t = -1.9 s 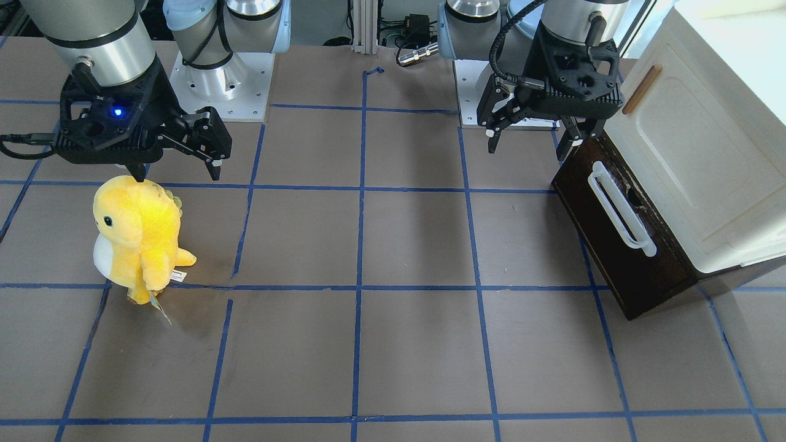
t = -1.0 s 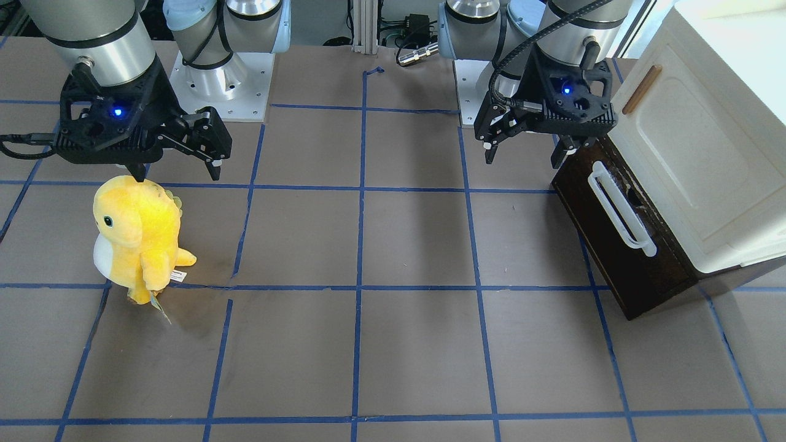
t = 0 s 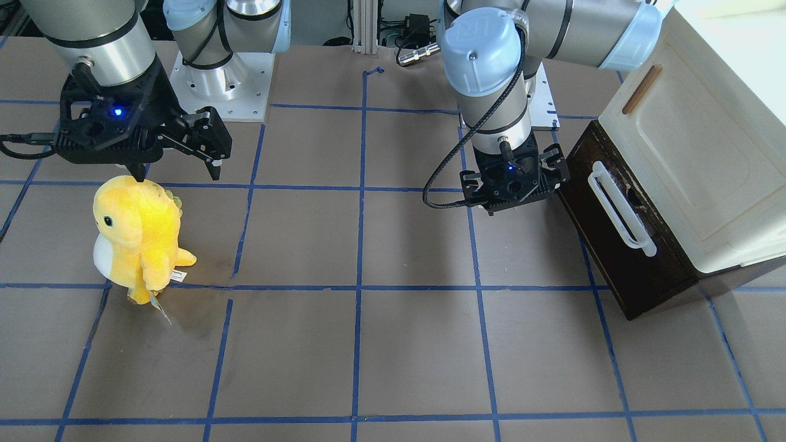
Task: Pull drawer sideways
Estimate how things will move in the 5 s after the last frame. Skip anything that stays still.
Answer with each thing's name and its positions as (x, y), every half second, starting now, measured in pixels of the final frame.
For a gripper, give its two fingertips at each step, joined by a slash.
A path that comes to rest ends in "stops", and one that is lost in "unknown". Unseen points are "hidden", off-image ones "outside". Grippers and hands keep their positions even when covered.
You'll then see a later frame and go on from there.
robot's left gripper: (548, 196)/(495, 212) (567, 198)/(521, 219) (587, 202)/(546, 224) (607, 205)/(569, 225) (615, 205)/(580, 223) (623, 200)/(588, 217) (621, 201)/(593, 215) (619, 202)/(599, 212) (622, 202)/(602, 212) stops

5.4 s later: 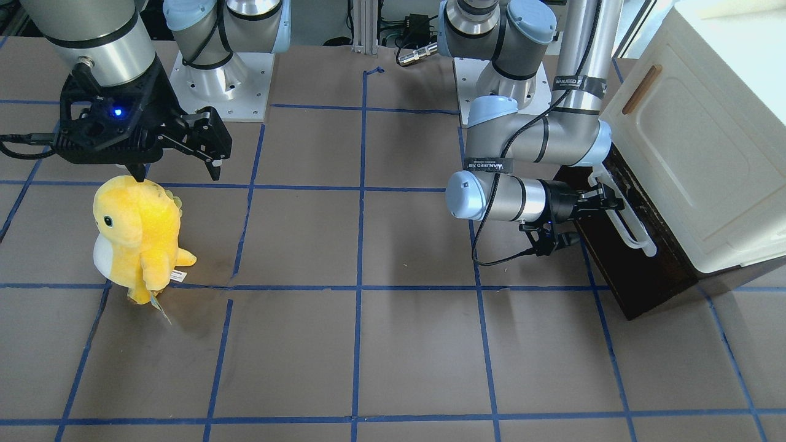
dark wooden drawer with white handle: (658, 209) (658, 209) (658, 209) (658, 209) (658, 209) (657, 210) (655, 211) (652, 213) (646, 214) (641, 215) (635, 217)
robot's left gripper: (620, 205)/(607, 211) (619, 205)/(607, 211) (618, 206)/(608, 211) (618, 207)/(609, 211) (618, 207)/(609, 211) (617, 207)/(608, 211) (616, 209)/(607, 213) (610, 212)/(602, 216) (604, 212)/(596, 216) (594, 214)/(585, 218) (591, 215)/(583, 219)

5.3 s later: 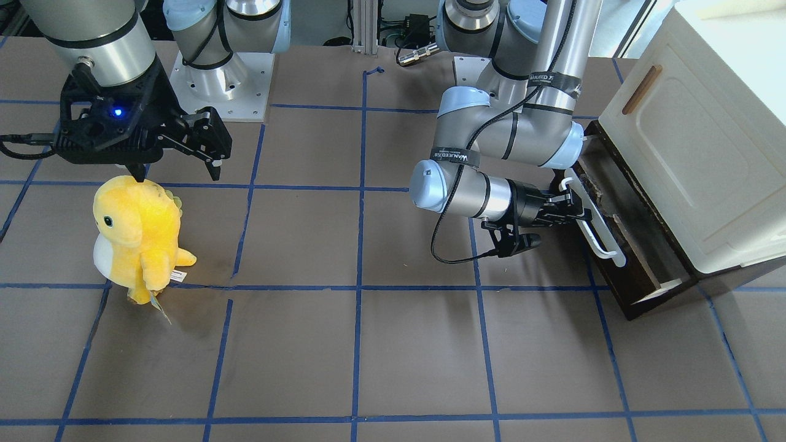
dark wooden drawer with white handle: (632, 217) (628, 218) (624, 219) (622, 219) (620, 219) stops
robot's left gripper: (589, 217)/(581, 221) (584, 218)/(576, 222) (581, 219)/(573, 223) (579, 219)/(571, 223) (576, 220)/(568, 224) (575, 220)/(566, 224) (580, 214)/(551, 228) (563, 218)/(524, 234) (529, 199)/(479, 210) (520, 167)/(464, 170) (556, 151)/(499, 153)

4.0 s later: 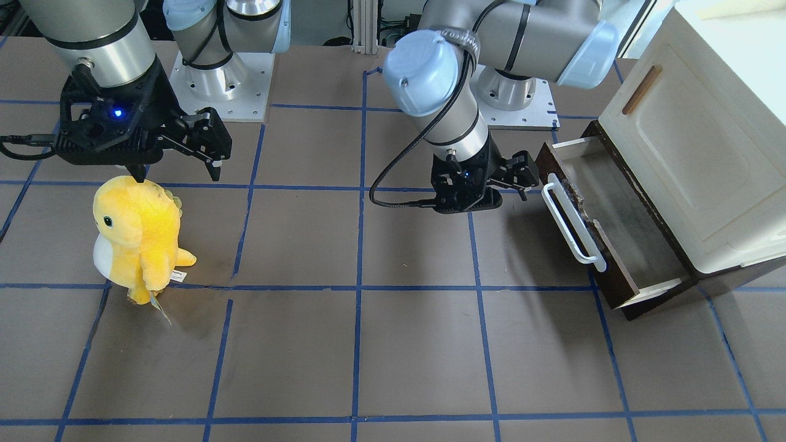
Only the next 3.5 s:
robot's left gripper: (528, 198)/(477, 208) (520, 165)/(464, 168) (556, 151)/(499, 153) (566, 148)/(508, 152) (567, 146)/(510, 150) (568, 153)/(509, 155) (560, 155)/(501, 154) (561, 152)/(501, 151)

